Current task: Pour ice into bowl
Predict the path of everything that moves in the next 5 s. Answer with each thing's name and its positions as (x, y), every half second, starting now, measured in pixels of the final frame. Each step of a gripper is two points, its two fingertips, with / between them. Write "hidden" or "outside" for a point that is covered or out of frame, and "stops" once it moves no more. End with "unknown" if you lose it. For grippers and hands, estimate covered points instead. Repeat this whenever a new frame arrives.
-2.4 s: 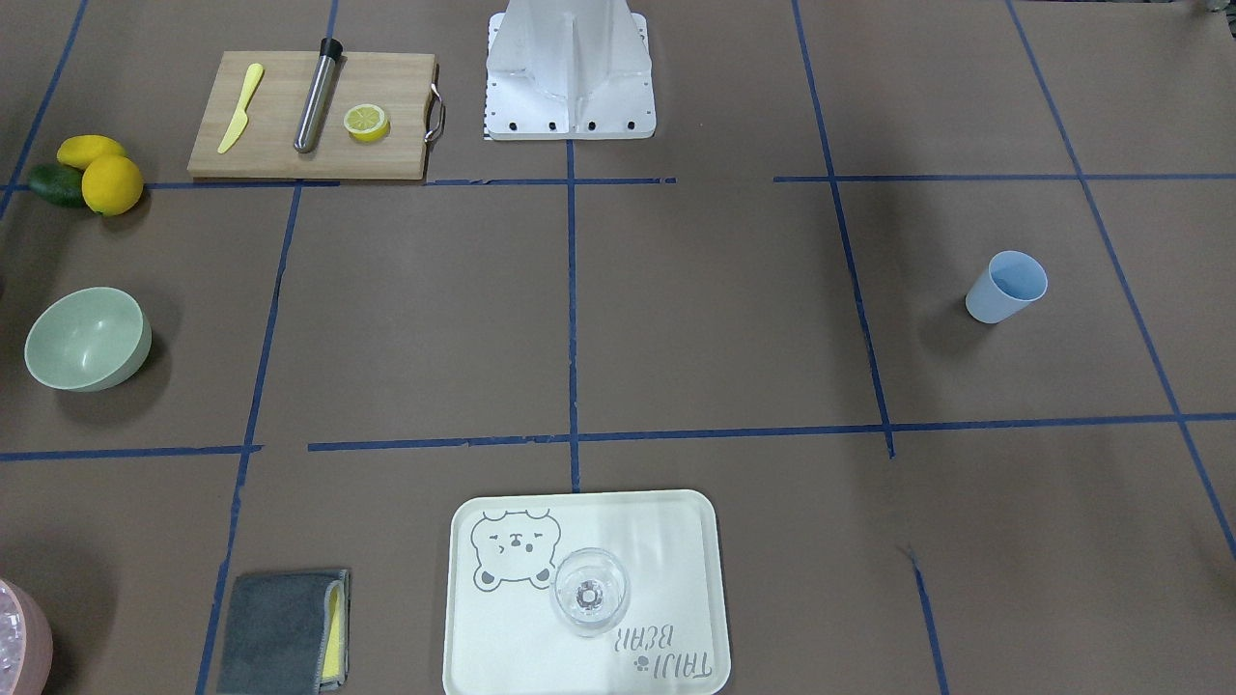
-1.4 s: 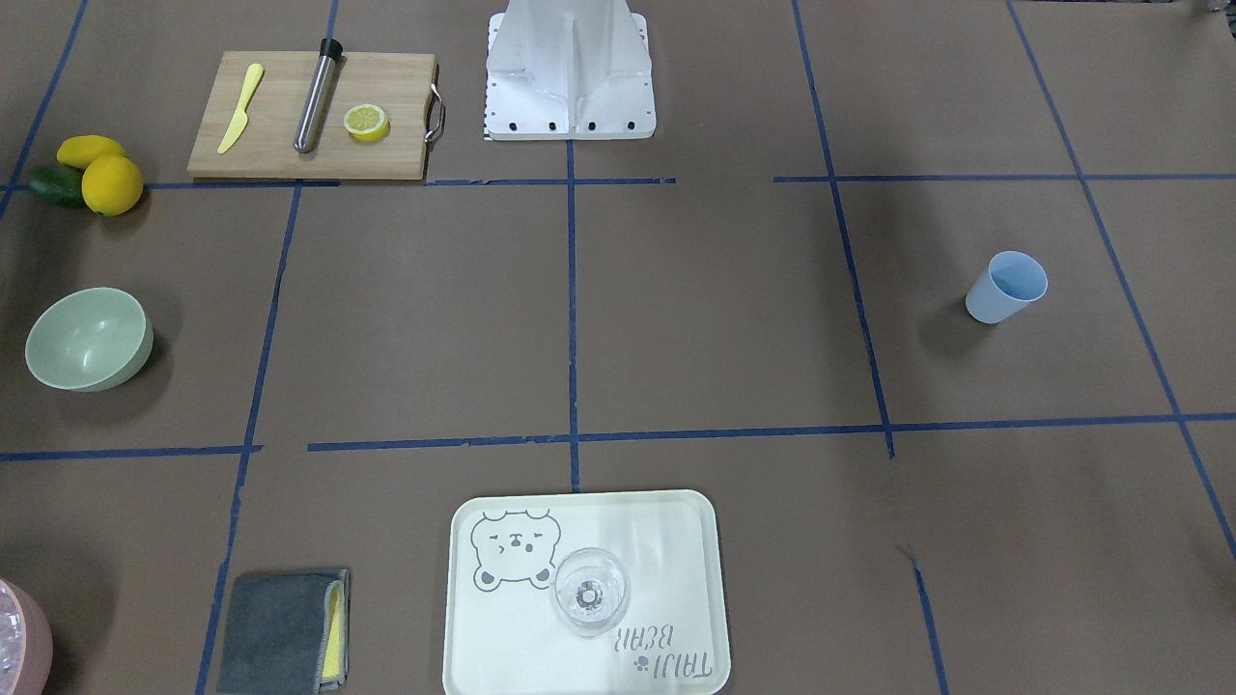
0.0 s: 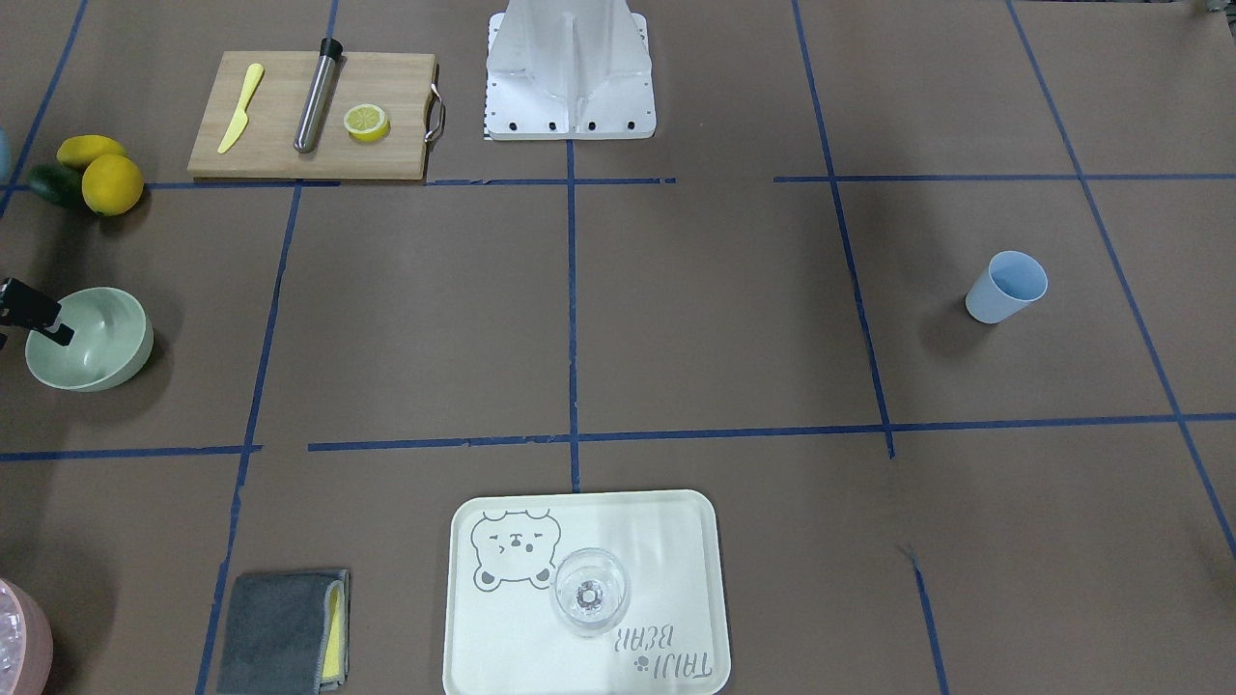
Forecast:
light green bowl: (89, 340) (89, 340) (134, 328) (214, 307) (294, 286) (521, 253) (646, 261) (737, 278) (730, 292) (722, 306) (717, 317)
robot's left gripper: outside outside/(1221, 256) outside/(1193, 231) (1200, 254)/(1124, 246) (1108, 247)/(1040, 244) (1069, 234)/(1005, 232) (1050, 237)/(988, 238) (1051, 254)/(990, 257) (1043, 268)/(982, 272) (1031, 283)/(971, 288) (1024, 288)/(964, 292)
robot's right gripper: (66, 340)/(3, 346) (84, 342)/(26, 347) (72, 346)/(58, 347) (99, 323)/(96, 323) (246, 294)/(243, 294) (477, 253)/(474, 253) (632, 256)/(629, 256) (683, 277)/(680, 276) (672, 308)/(669, 308) (689, 311)/(647, 304) (689, 295)/(626, 285)

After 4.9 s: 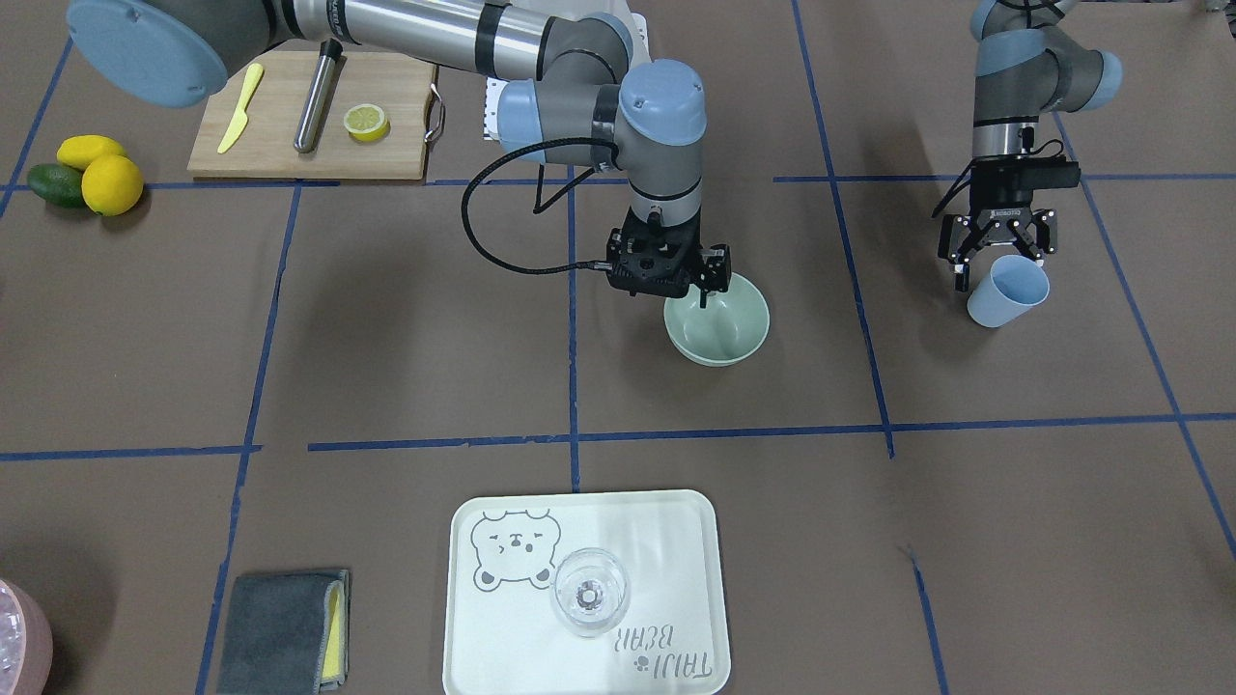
light blue cup: (1008, 290) (1008, 290) (1018, 291) (1013, 295) (1008, 298) (994, 300) (924, 294) (906, 290) (887, 286) (849, 286) (824, 284)
clear ice cubes: hidden hidden hidden hidden hidden (986, 314) (917, 312) (902, 307) (887, 303) hidden hidden
robot's left gripper: (1025, 287)/(965, 291) (1027, 290)/(966, 294) (1045, 297)/(983, 303) (1034, 313)/(974, 319) (1032, 325)/(982, 325) (1012, 327)/(955, 323) (932, 330)/(872, 321) (935, 332)/(874, 327) (923, 311)/(863, 316) (883, 302)/(829, 313) (858, 299)/(814, 316)
robot's right gripper: (697, 302)/(634, 292) (650, 271)/(584, 263) (583, 276)/(515, 271) (559, 291)/(490, 286) (553, 294)/(484, 289) (535, 281)/(466, 279) (526, 273)/(458, 272) stops

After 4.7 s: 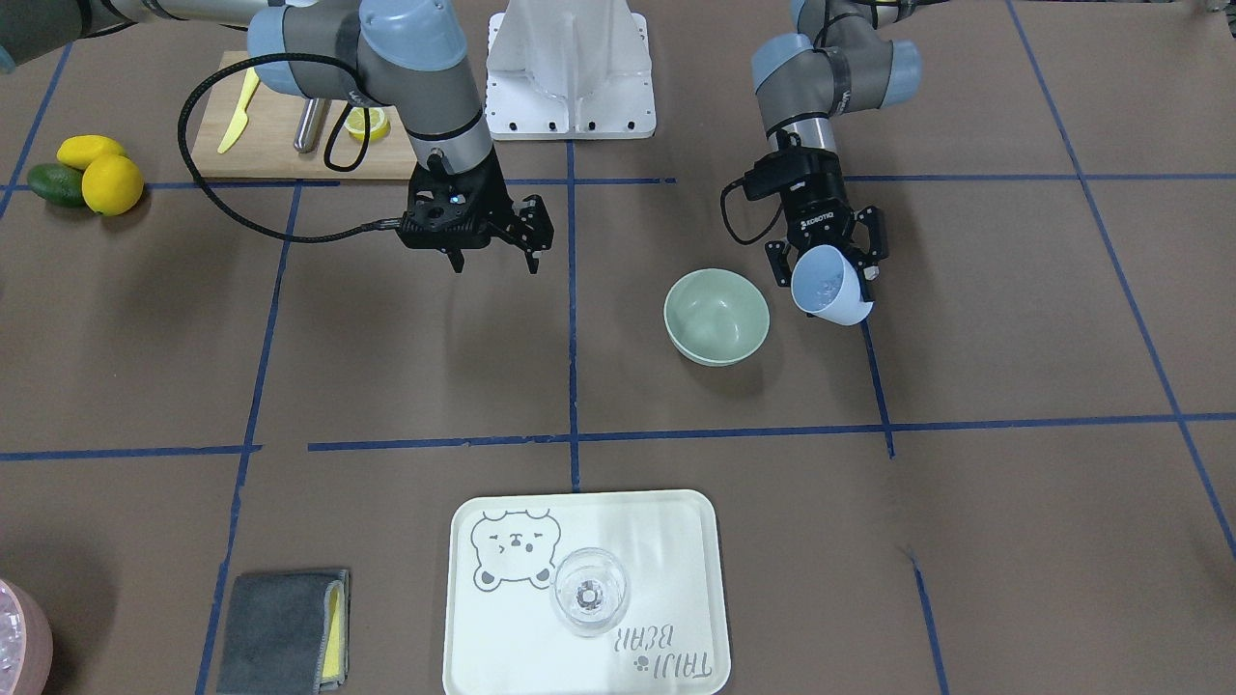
light blue cup: (830, 286) (819, 283) (808, 280) (798, 278) (800, 277) (804, 276) (811, 274) (809, 271) (807, 268) (821, 257) (844, 245)
clear ice cubes: hidden hidden hidden hidden hidden (748, 304) (715, 324) stops
robot's left gripper: (870, 302)/(820, 316) (841, 295)/(803, 313) (825, 292)/(802, 309) (819, 286)/(807, 303) (822, 286)/(814, 302) (825, 283)/(819, 300) (828, 281)/(826, 299) (829, 281)/(826, 299) (828, 278)/(819, 293) (840, 267)/(811, 274) (871, 262)/(824, 268)

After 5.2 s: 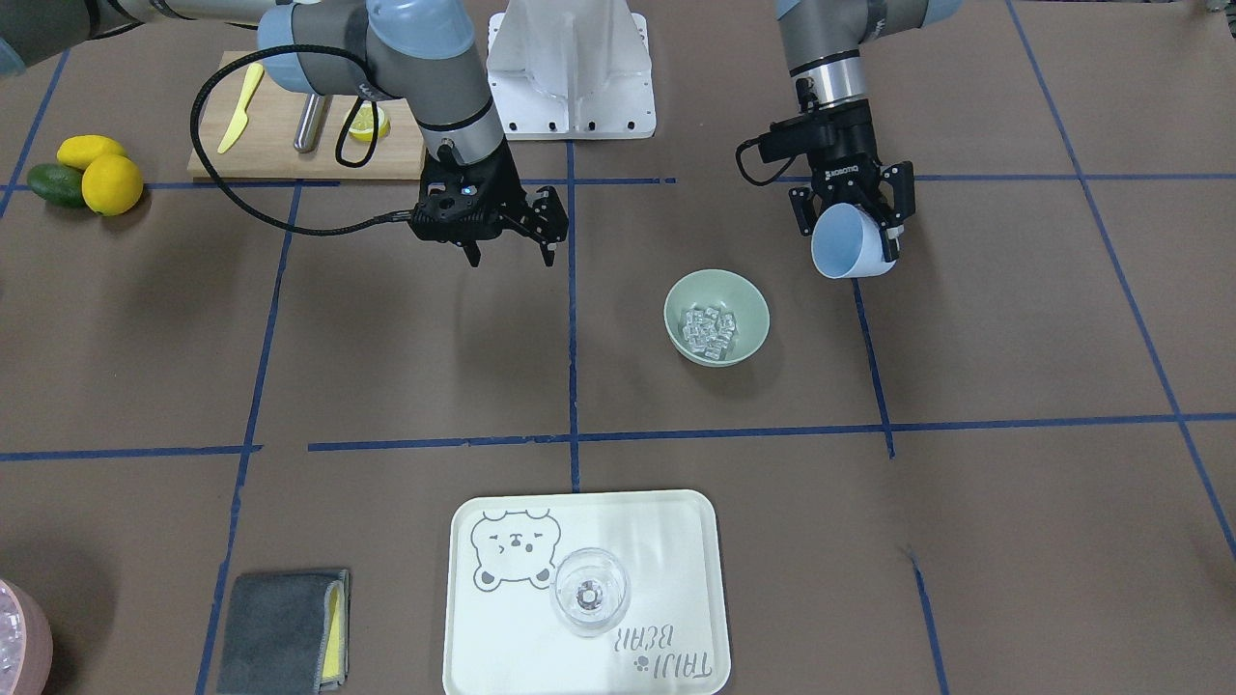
light blue cup: (852, 241) (921, 246) (990, 250) (1016, 264) (1025, 283) (1022, 288) (1019, 291) (1017, 291) stops
robot's left gripper: (891, 261)/(842, 268) (960, 266)/(903, 268) (1015, 276)/(960, 272) (1042, 287)/(991, 283) (1043, 307)/(994, 306) (1037, 314)/(991, 313) (1032, 315)/(987, 314) (1041, 310)/(980, 308) (1046, 306)/(984, 303) (1052, 287)/(989, 281) (1036, 274)/(974, 264)
robot's right gripper: (546, 262)/(479, 263) (549, 259)/(481, 260) (550, 258)/(482, 259) (551, 257)/(483, 258) (551, 256)/(484, 258) (552, 256)/(484, 257) (551, 255)/(484, 257) (550, 256)/(483, 257) (551, 256)/(483, 257) (585, 267)/(517, 267) (647, 309)/(580, 307)

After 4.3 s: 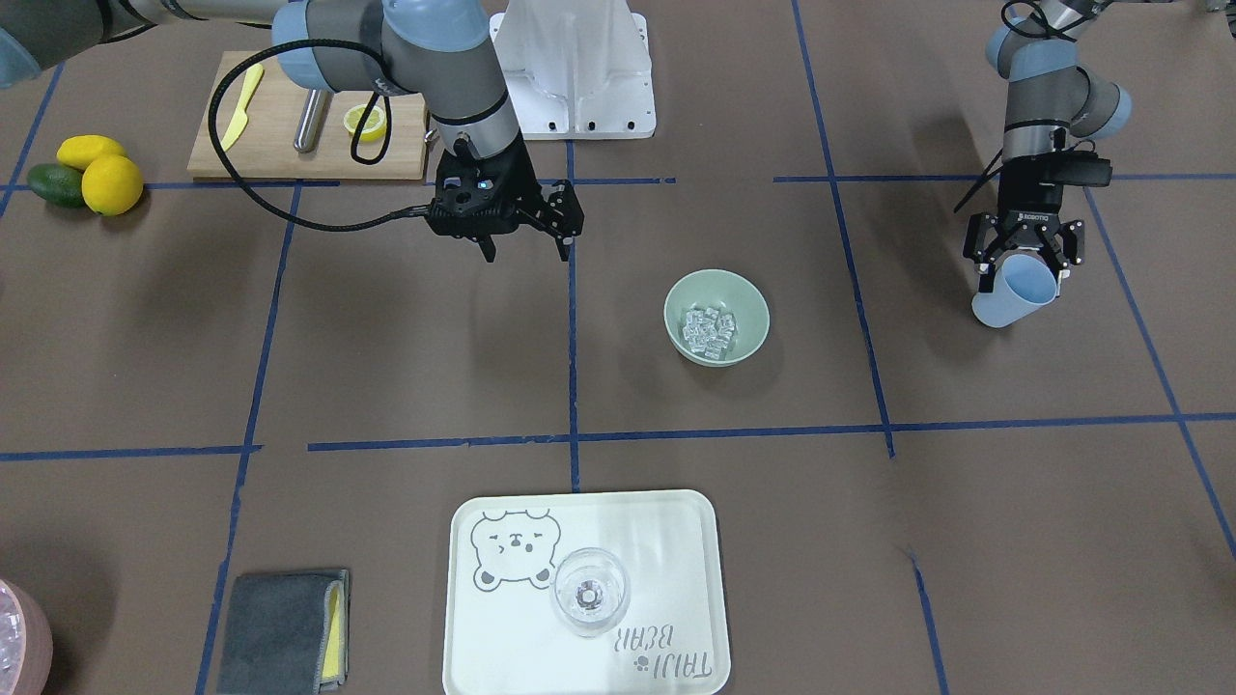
light green bowl: (717, 317) (717, 317) (717, 317) (717, 317) (719, 315) (726, 307) (734, 299) (678, 285) (508, 296) (337, 308) (197, 316)
clear ice cubes: (709, 330) (709, 330) (709, 330) (709, 330) (711, 328) (717, 321) (724, 313) (674, 298) (514, 309) (353, 319) (222, 325)
robot's left gripper: (1050, 296)/(988, 292) (1046, 278)/(983, 269) (1032, 268)/(971, 257) (1045, 255)/(984, 243) (1047, 221)/(986, 205) (1071, 205)/(1006, 186) (1075, 221)/(1005, 201) (1190, 264)/(1100, 242) outside/(1193, 274) outside outside
robot's right gripper: (563, 257)/(495, 259) (624, 290)/(556, 287) (673, 324)/(606, 322) (688, 321)/(623, 318) (685, 316)/(622, 313) (670, 317)/(650, 317) (678, 307)/(675, 307) (632, 291)/(628, 291) (486, 284)/(482, 284) (289, 308)/(285, 309) (150, 328)/(146, 328)

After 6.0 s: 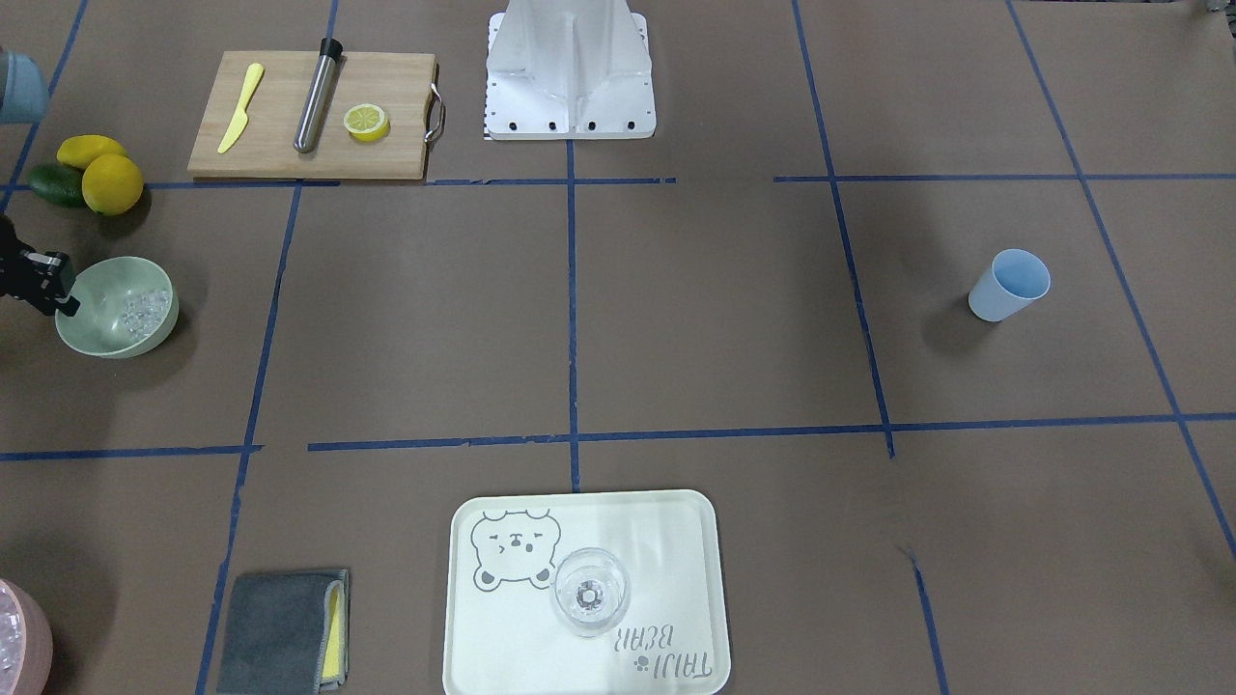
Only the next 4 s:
robot's right gripper: (74, 311)/(58, 311) outside outside outside outside stops

